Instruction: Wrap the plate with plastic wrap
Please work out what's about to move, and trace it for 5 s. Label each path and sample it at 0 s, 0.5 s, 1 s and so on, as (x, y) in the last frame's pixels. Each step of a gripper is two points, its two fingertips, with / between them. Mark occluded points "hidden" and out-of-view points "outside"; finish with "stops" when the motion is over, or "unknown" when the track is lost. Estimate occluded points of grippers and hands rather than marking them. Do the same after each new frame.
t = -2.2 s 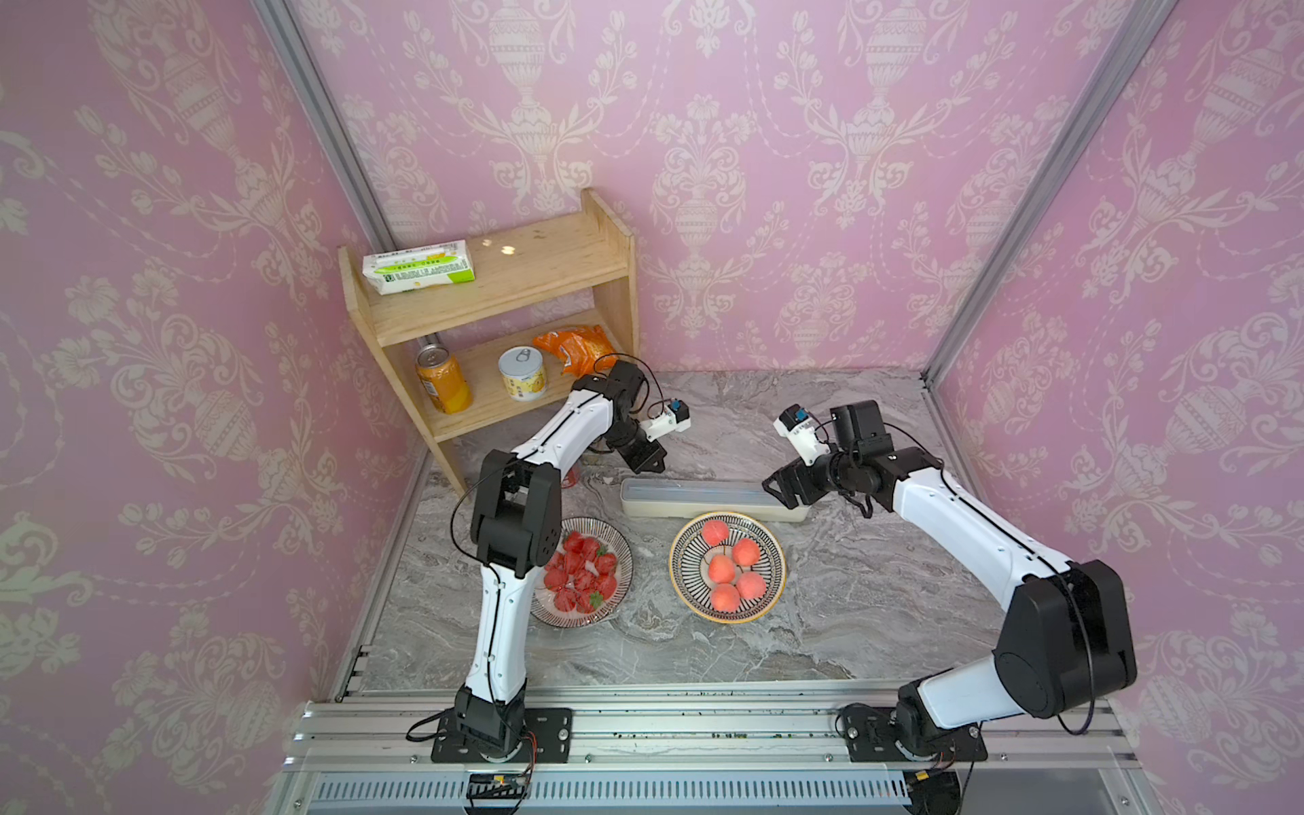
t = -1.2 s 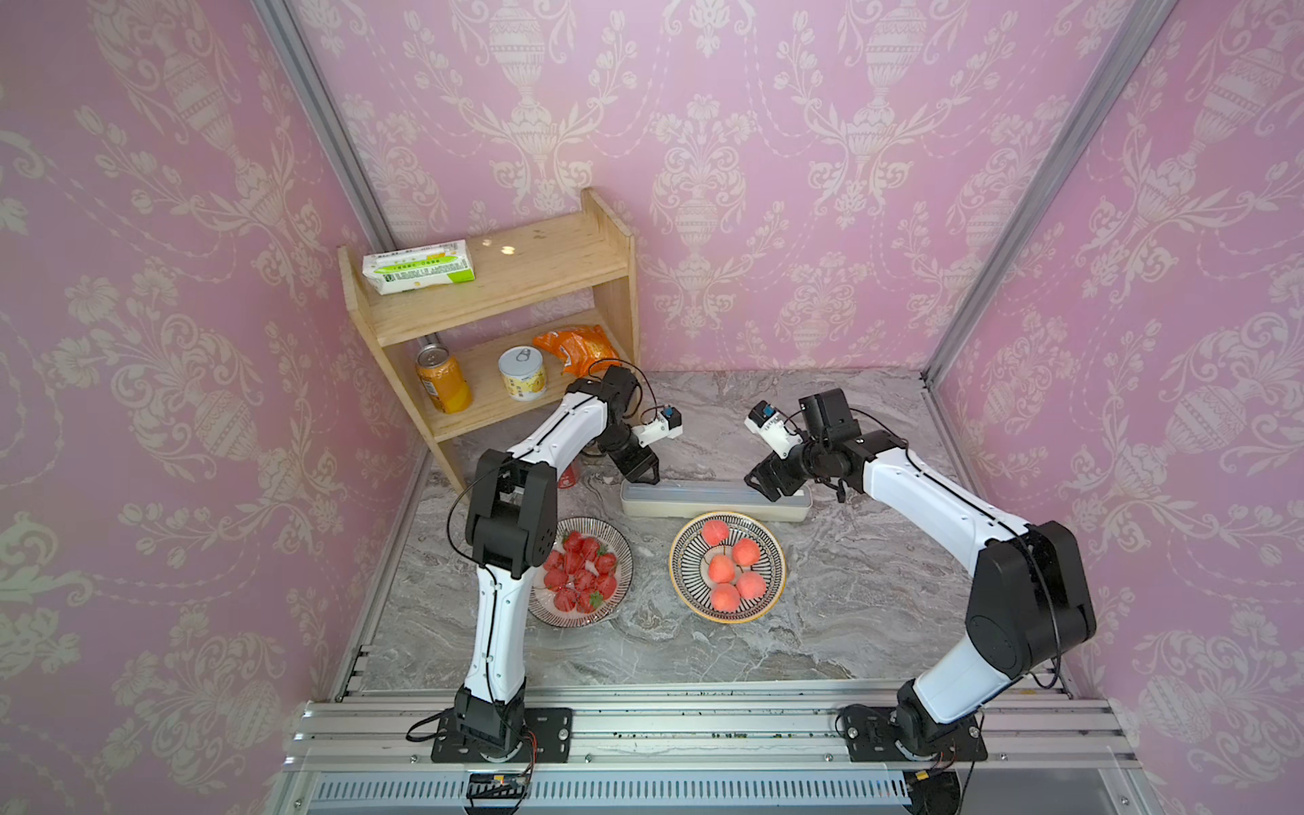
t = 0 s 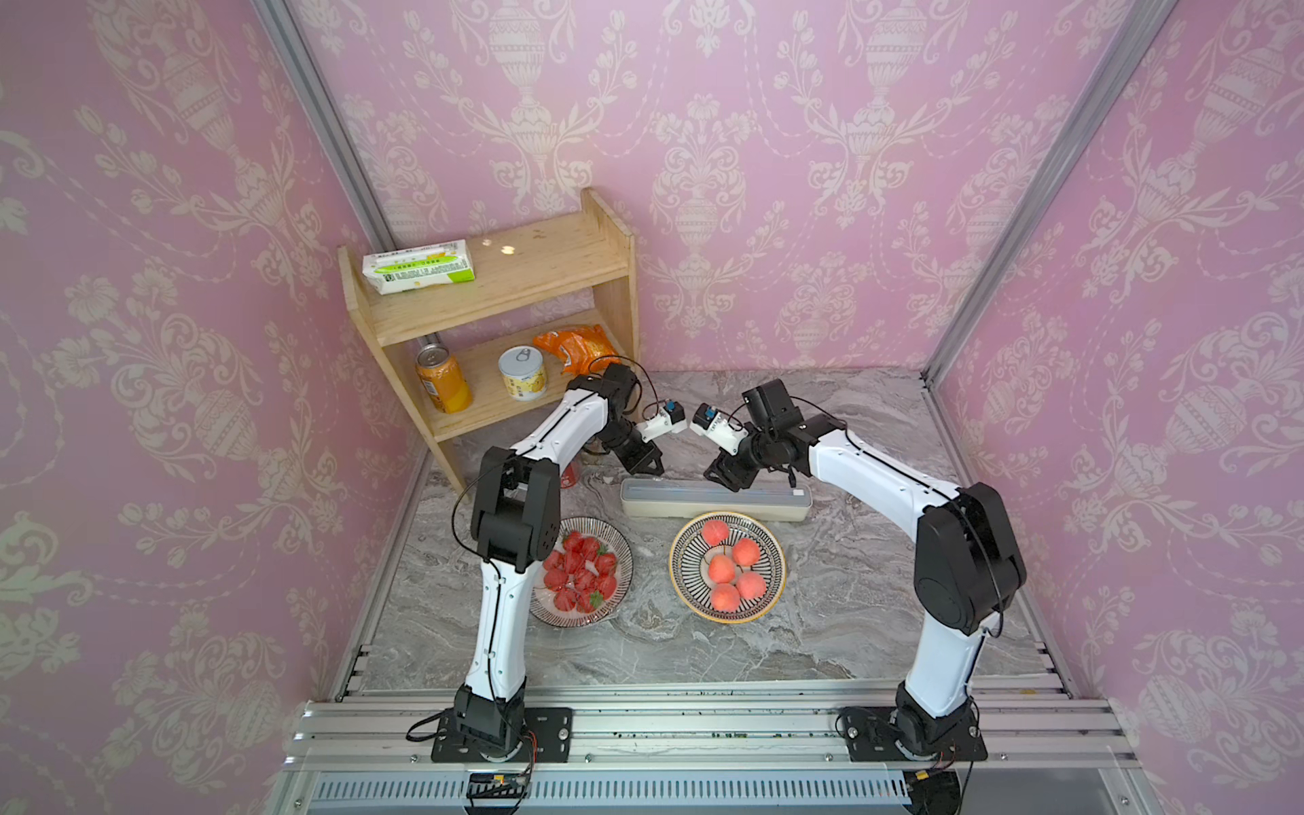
robot's left gripper: (660, 472)/(660, 473) (641, 466)/(651, 477) (650, 472)/(659, 483) (659, 475)/(660, 476) (661, 468)/(661, 468) (616, 441)/(624, 446) (619, 433)/(627, 439) (624, 437)/(632, 443) (634, 459)/(644, 466) (646, 466)/(658, 476) (649, 469)/(662, 479)
robot's right gripper: (707, 475)/(722, 451) (702, 477)/(719, 450) (702, 477)/(719, 450) (702, 478)/(719, 451) (679, 482)/(691, 459) (662, 477)/(670, 461) (658, 482)/(664, 471) (660, 478)/(660, 477) (660, 467)/(660, 467) (673, 474)/(680, 462) (673, 477)/(682, 464)

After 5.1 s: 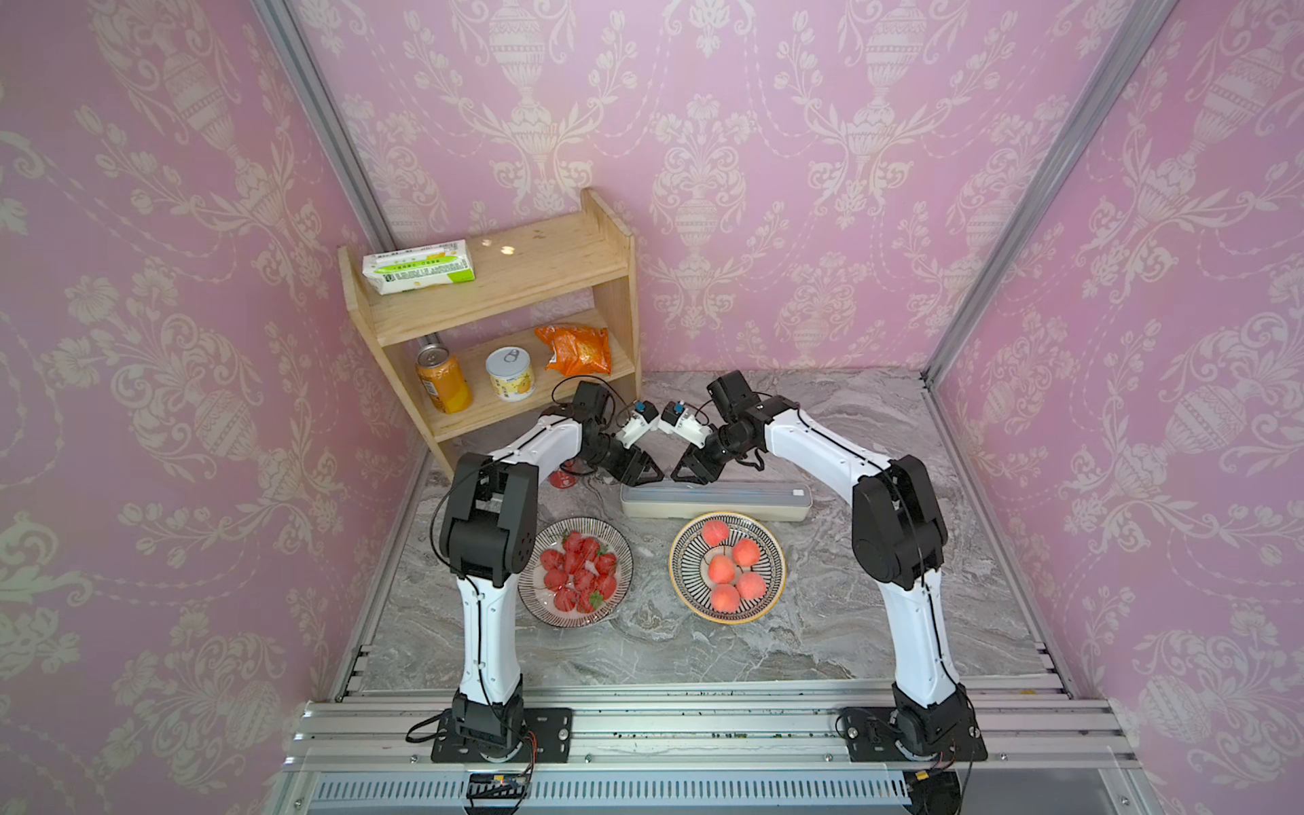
robot's left gripper: (650, 468)/(662, 478) (660, 475)/(665, 479) (663, 475)/(663, 475) (662, 476)/(662, 476) (662, 468)/(663, 468) (661, 464)/(665, 467) (655, 470)/(664, 479) (654, 473)/(664, 481) (665, 473)/(674, 482) (675, 475)/(680, 480) (681, 476)/(681, 477)
robot's right gripper: (673, 477)/(682, 464) (672, 479)/(681, 465) (674, 481)/(684, 464) (680, 480)/(689, 464) (694, 484)/(700, 471) (727, 485)/(733, 473) (740, 485)/(746, 473) (747, 486)/(753, 474) stops

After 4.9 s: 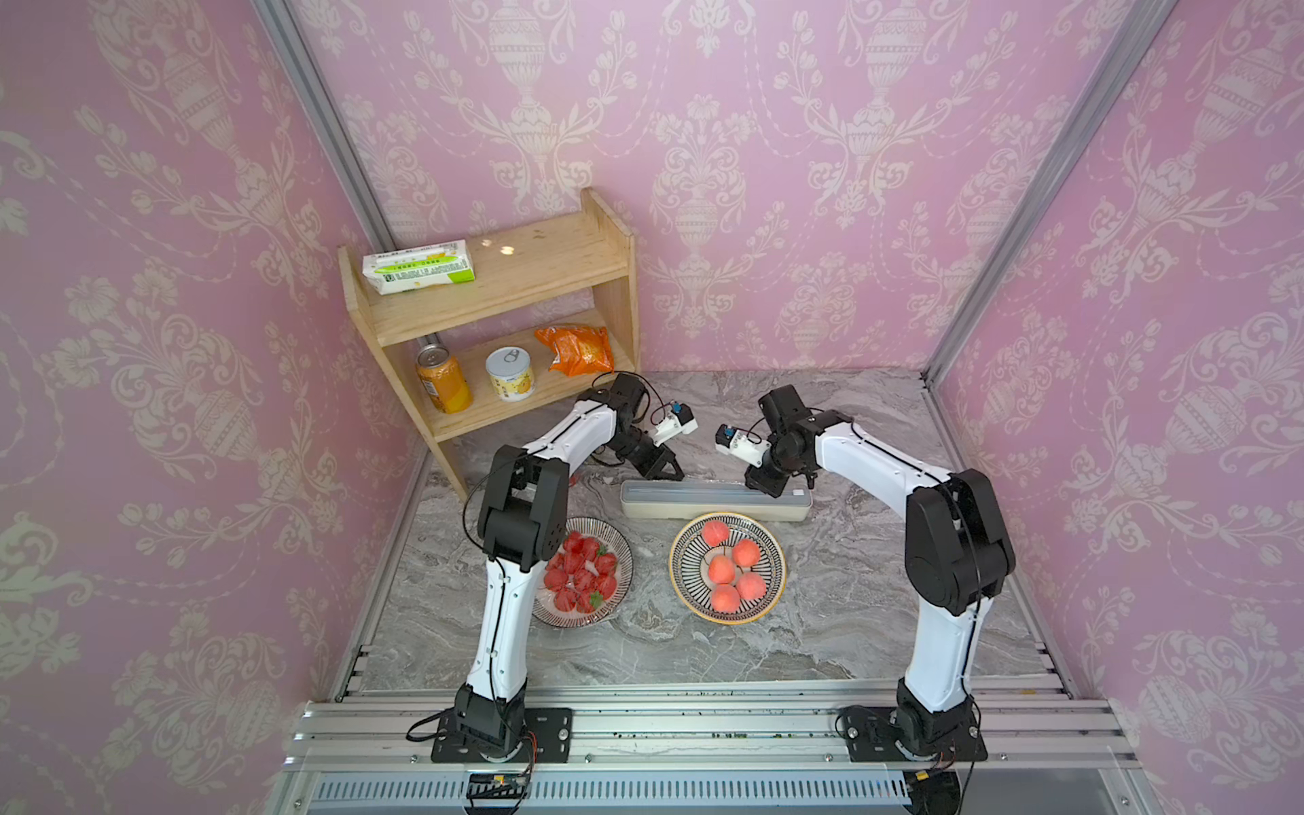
robot's left gripper: (681, 477)/(681, 477) (682, 471)/(682, 471) (682, 466)/(682, 466) (682, 465)/(682, 465) (682, 464)/(682, 464) (682, 463)/(682, 463) (681, 457)/(681, 457) (682, 446)/(682, 446) (677, 431)/(689, 447) stops
robot's right gripper: (750, 486)/(756, 474) (758, 486)/(764, 474) (776, 473)/(783, 461) (750, 483)/(762, 466) (740, 486)/(749, 476) (744, 478)/(745, 478) (749, 463)/(750, 462) (753, 458)/(753, 458) stops

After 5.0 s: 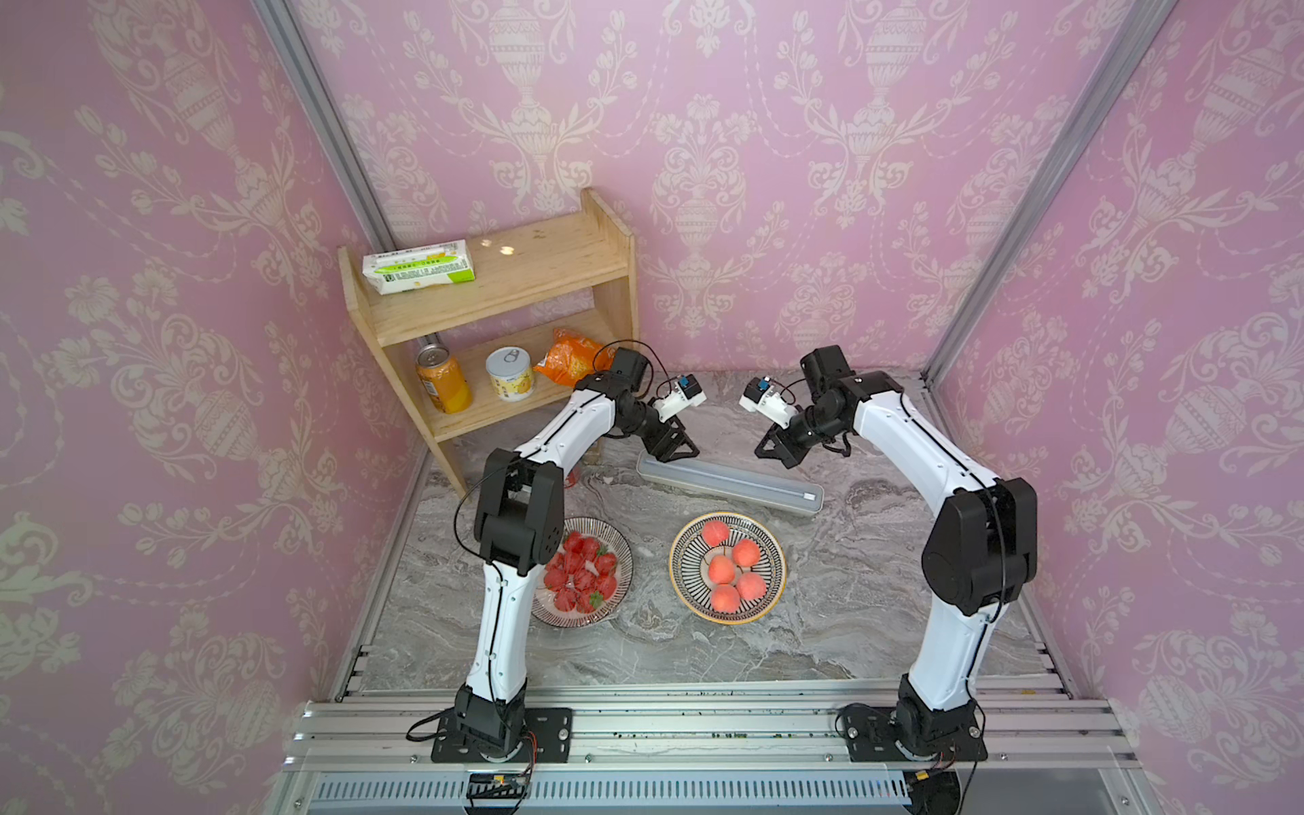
robot's left gripper: (683, 430)/(696, 453) (695, 444)/(699, 452) (698, 455)/(698, 456) (694, 449)/(694, 450) (696, 450)/(696, 451) (696, 449)/(696, 449) (697, 443)/(697, 443) (698, 434)/(698, 434) (704, 423)/(704, 423) stops
robot's right gripper: (758, 454)/(758, 453) (759, 453)/(759, 453) (759, 451)/(760, 450) (764, 445)/(764, 445) (767, 443)/(767, 442) (768, 440)/(768, 440) (768, 433)/(768, 433) (772, 422)/(773, 422) (777, 417)/(777, 416) (780, 405)/(781, 404) (780, 407)/(780, 406)

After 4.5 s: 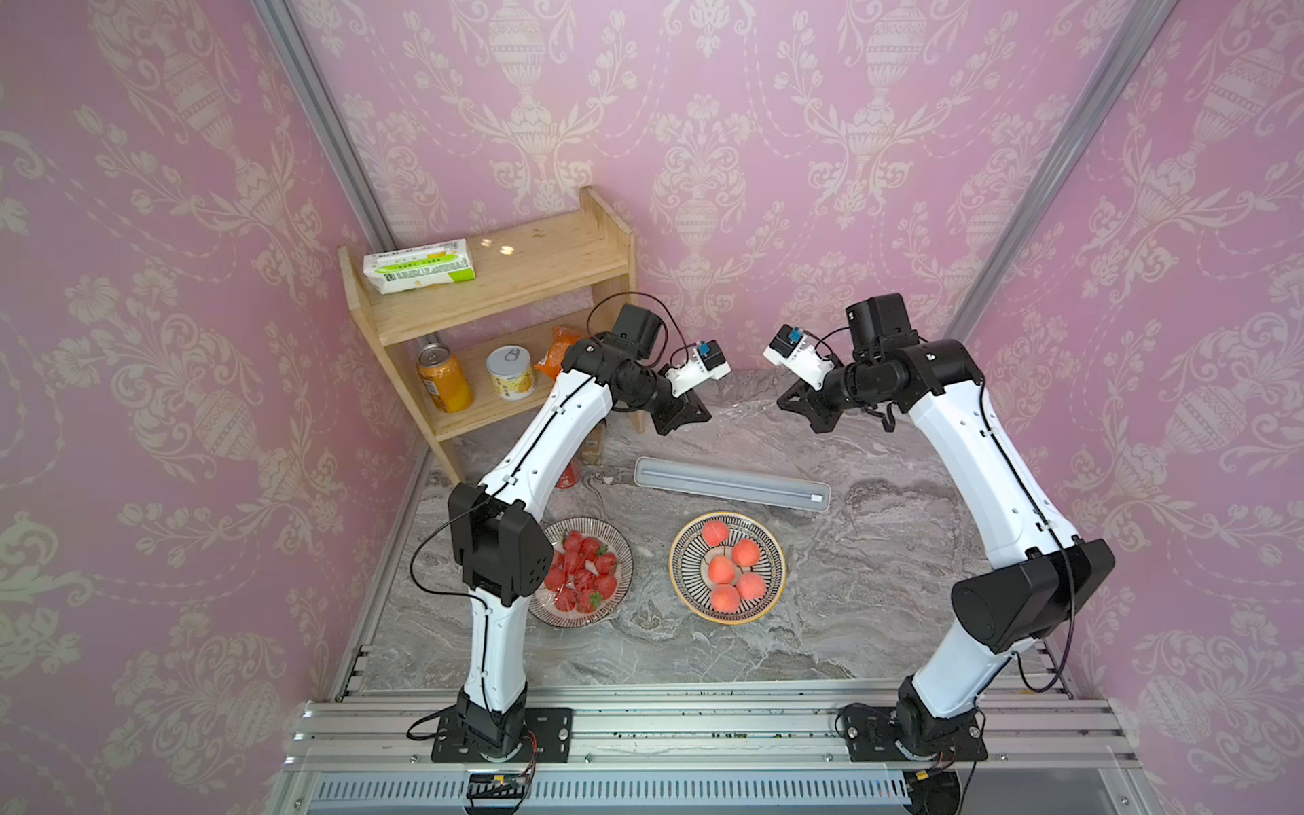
clear plastic wrap sheet: (738, 444) (738, 447) (736, 445) (732, 437) (731, 432) (733, 433) (736, 434) (736, 435) (735, 437) (732, 462) (728, 522)
robot's left gripper: (707, 417)/(708, 417) (708, 420)/(708, 421) (707, 420)/(707, 421) (708, 407)/(708, 407) (707, 399)/(707, 399) (708, 402)/(709, 402) (707, 400)/(707, 401) (707, 389)/(707, 389) (707, 389)/(707, 389) (697, 450)/(697, 450) (701, 534)/(701, 534)
robot's right gripper: (780, 405)/(781, 404) (780, 407)/(780, 406) (781, 407)/(781, 407) (782, 392)/(782, 392) (782, 384)/(782, 384) (783, 384)/(783, 383) (784, 383)/(784, 383) (786, 374)/(787, 374) (786, 376)/(786, 376) (774, 444)/(775, 444) (775, 550)/(776, 550)

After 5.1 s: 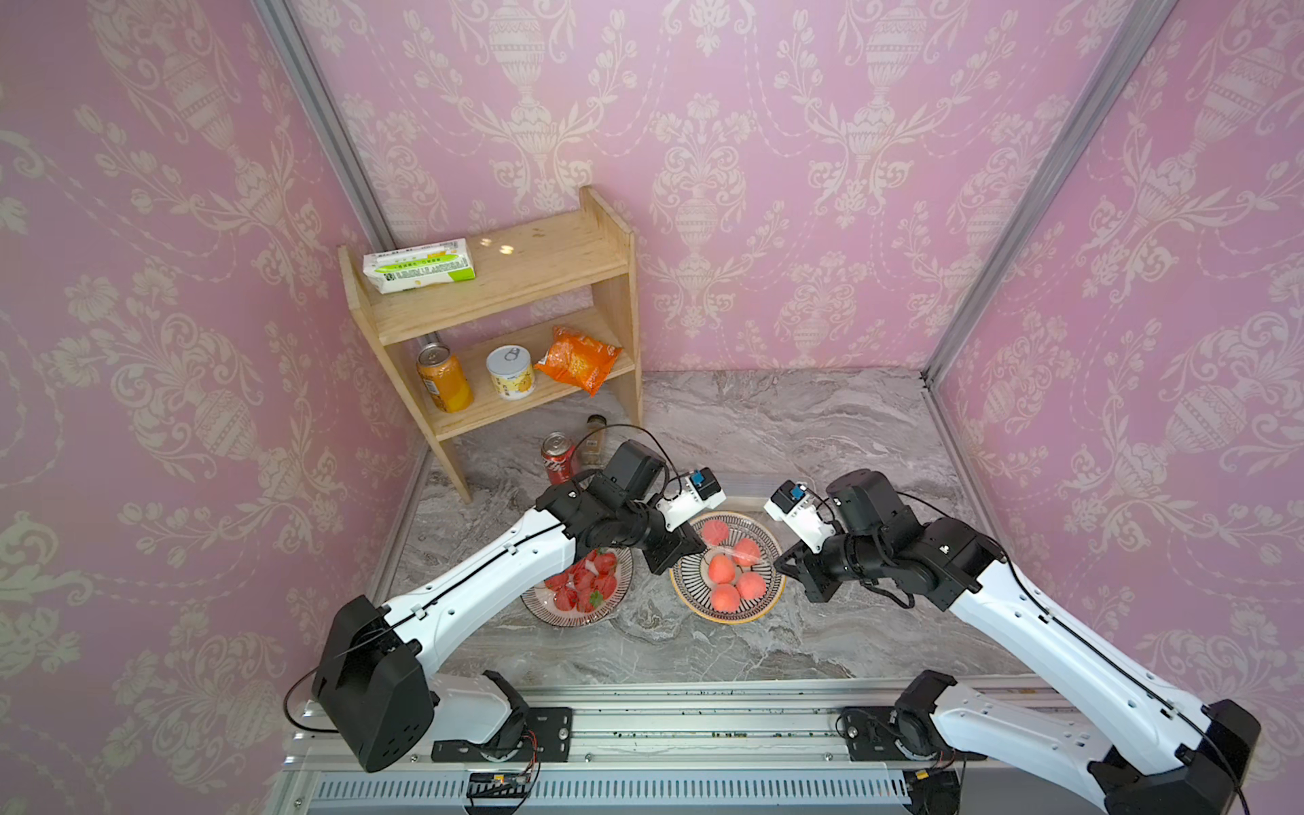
clear plastic wrap sheet: (727, 534) (727, 550) (727, 566) stops
robot's left gripper: (703, 550)/(704, 550) (707, 606)/(707, 606) (699, 628)/(700, 629) (694, 635)/(698, 641) (693, 612)/(705, 624) (691, 618)/(708, 632) (703, 623)/(711, 629) (692, 644)/(695, 647) (690, 638)/(695, 641) (679, 625)/(685, 628) (657, 586)/(685, 598)
robot's right gripper: (776, 567)/(776, 567) (781, 628)/(781, 628) (774, 648)/(774, 648) (771, 655)/(772, 655) (771, 656)/(788, 651) (755, 646)/(775, 640) (754, 644)/(774, 638) (741, 644)/(754, 640) (759, 656)/(764, 655) (763, 639)/(774, 638) (766, 621)/(805, 621)

